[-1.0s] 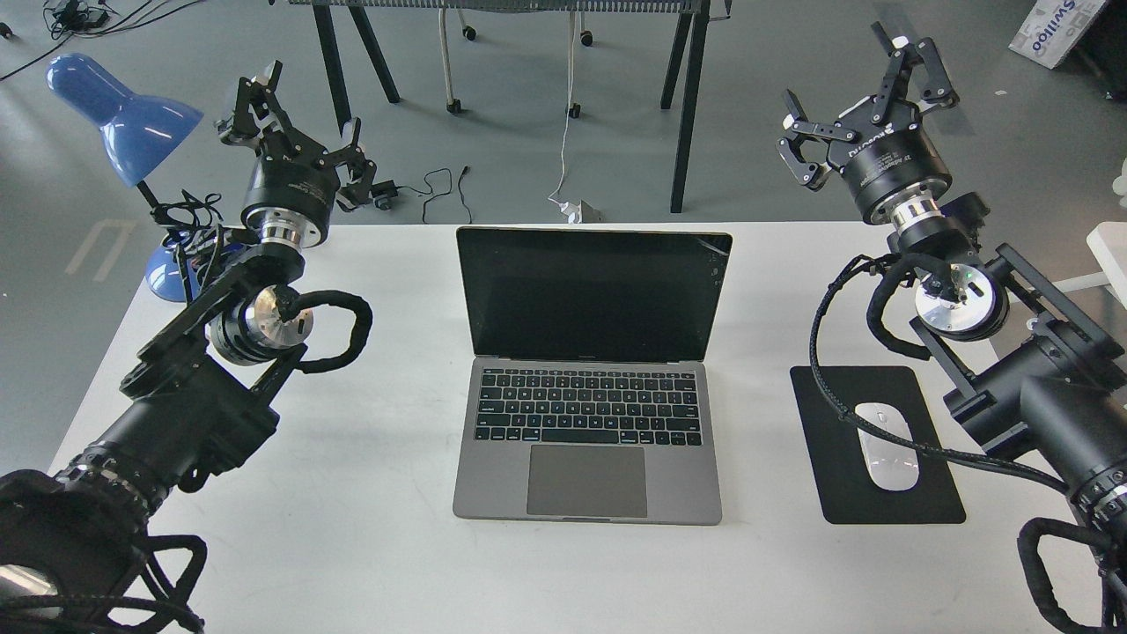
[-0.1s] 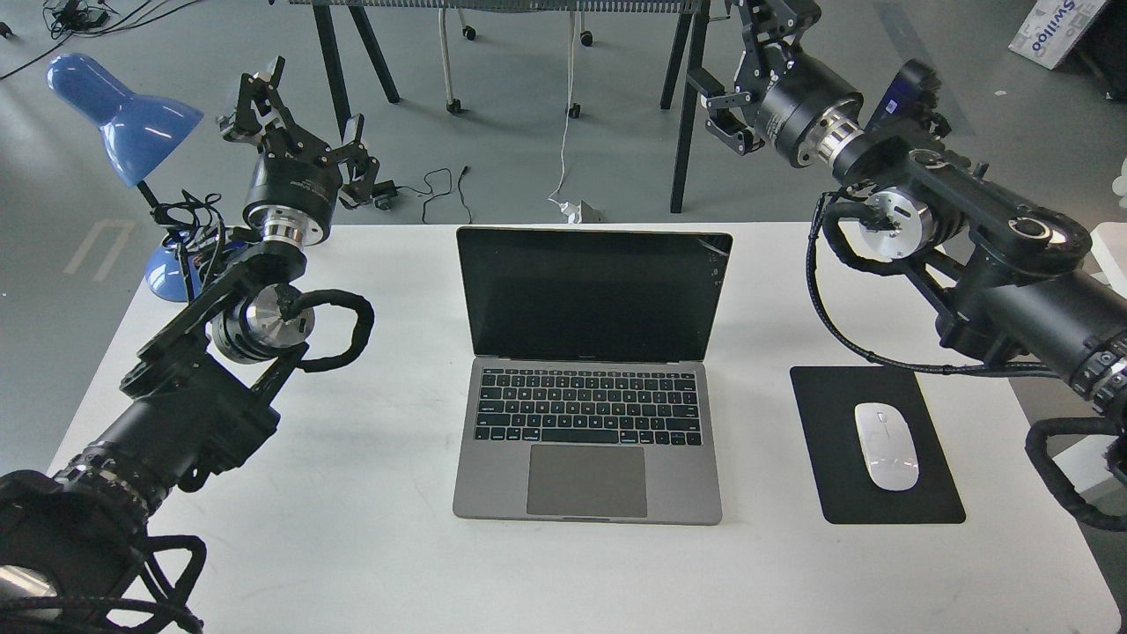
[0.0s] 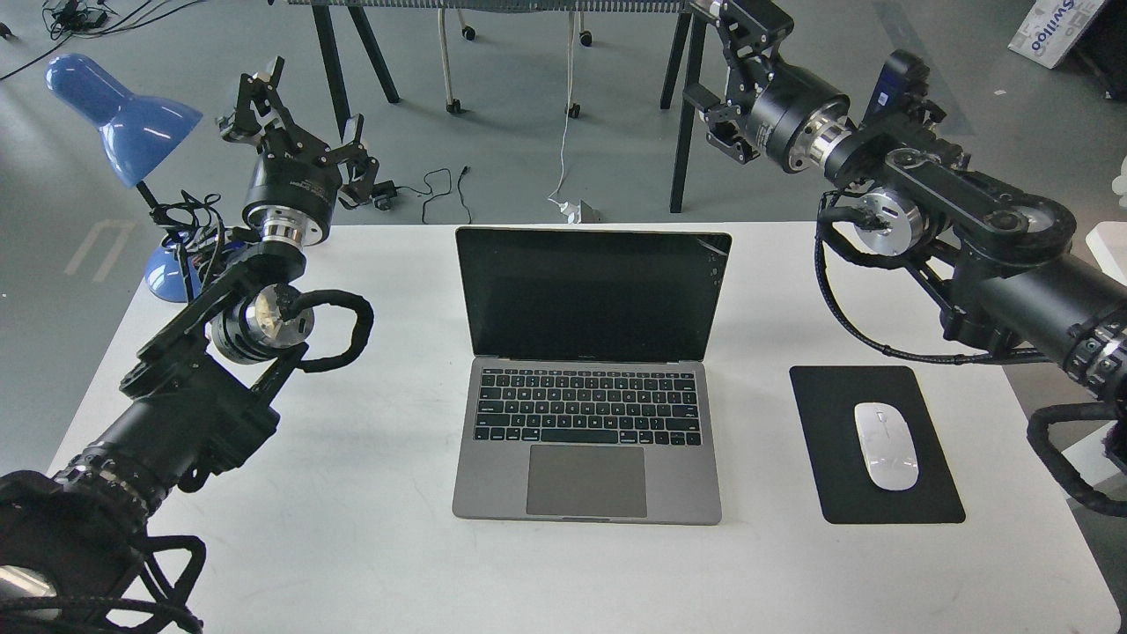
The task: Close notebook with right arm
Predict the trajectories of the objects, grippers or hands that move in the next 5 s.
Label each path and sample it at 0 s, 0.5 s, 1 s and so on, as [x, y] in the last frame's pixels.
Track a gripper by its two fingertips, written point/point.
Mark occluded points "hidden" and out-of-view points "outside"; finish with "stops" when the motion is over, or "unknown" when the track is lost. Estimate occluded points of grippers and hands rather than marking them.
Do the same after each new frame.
grey laptop: [590, 375] [591, 378] [592, 382] [591, 398] [589, 421] [588, 439] stops
robot's right gripper: [685, 15]/[681, 94] [632, 99]/[652, 161] [606, 155]/[636, 208] [579, 184]/[612, 236] [570, 280]/[608, 322] [584, 399]/[631, 424] [621, 437]/[671, 455] [638, 431]/[688, 450] [635, 427]/[684, 445] [620, 119]/[638, 179] outside

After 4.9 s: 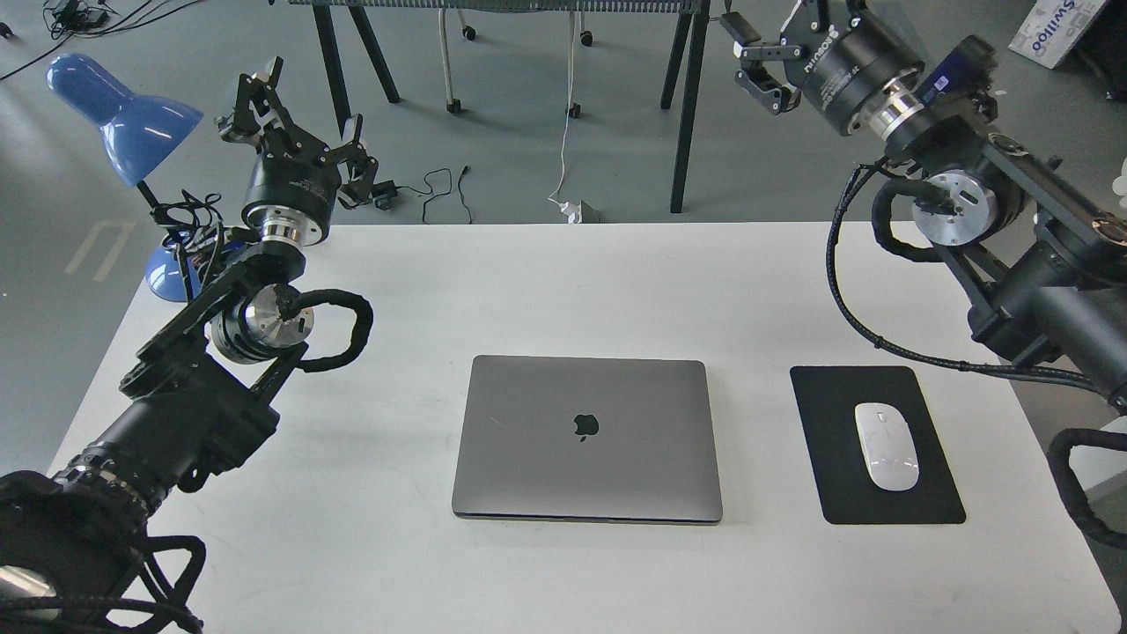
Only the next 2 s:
robot's right gripper: outside/[729, 10] outside/[801, 44] [859, 10]/[767, 66] [863, 18]/[772, 71] [847, 45]/[770, 102]

